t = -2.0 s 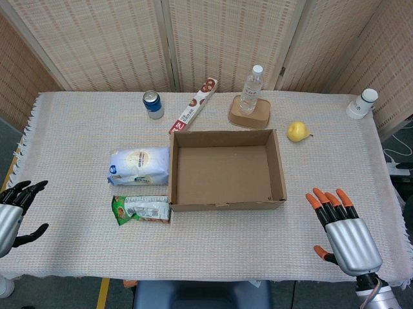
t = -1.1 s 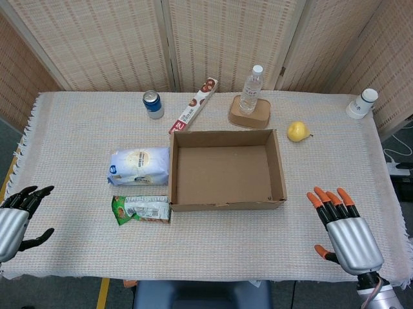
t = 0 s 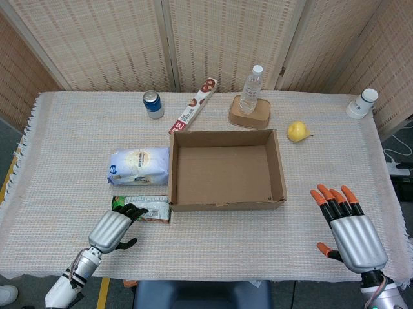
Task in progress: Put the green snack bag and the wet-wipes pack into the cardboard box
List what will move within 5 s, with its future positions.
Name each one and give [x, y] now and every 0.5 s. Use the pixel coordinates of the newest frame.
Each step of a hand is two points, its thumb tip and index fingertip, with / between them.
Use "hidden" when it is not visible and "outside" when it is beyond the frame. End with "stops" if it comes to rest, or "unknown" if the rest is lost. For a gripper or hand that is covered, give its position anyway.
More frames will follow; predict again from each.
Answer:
green snack bag: [140, 209] [140, 209] [140, 209] [138, 212] [127, 215] [118, 182] [183, 175] [218, 168] [220, 182] [217, 190] [217, 190]
left robot hand: [136, 239]/[148, 211] [138, 224]/[151, 197] [138, 221]/[151, 194] [136, 220]/[143, 203] [124, 221]/[132, 204] [112, 189]/[122, 171] [177, 182]/[186, 165] [212, 175]/[222, 158] [212, 170]/[229, 141] [174, 165]/[188, 126] [143, 176]/[155, 137]
right robot hand: [318, 244]/[312, 191] [322, 241]/[317, 187] [323, 239]/[319, 186] [324, 238]/[320, 185] [324, 239]/[320, 185] [324, 239]/[321, 185] [326, 237]/[323, 183] [329, 235]/[327, 181] [330, 235]/[328, 181] [327, 238]/[324, 184] [325, 239]/[321, 186]

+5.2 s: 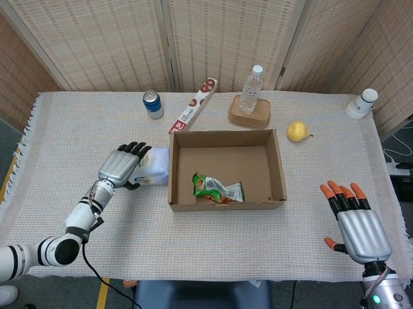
pale blue wet-wipes pack: [139, 166] [139, 166] [139, 166] [140, 161] [127, 130] [164, 116] [223, 144] [229, 156] [218, 152] stops
left robot hand: [139, 185]/[151, 147] [133, 178]/[143, 142] [125, 180]/[132, 147] [123, 172]/[130, 144] [105, 140]/[113, 109] [139, 126]/[149, 91] [197, 154]/[208, 121] [205, 168]/[216, 135] [178, 160]/[191, 122] [114, 168]/[125, 127] [39, 201]/[47, 158]
right robot hand: [325, 239]/[321, 186] [328, 237]/[325, 184] [327, 237]/[323, 184] [328, 236]/[325, 183] [328, 236]/[325, 183] [329, 236]/[327, 183] [331, 237]/[328, 183] [332, 238]/[330, 184] [333, 238]/[331, 184] [330, 240]/[327, 186] [324, 245]/[319, 191]

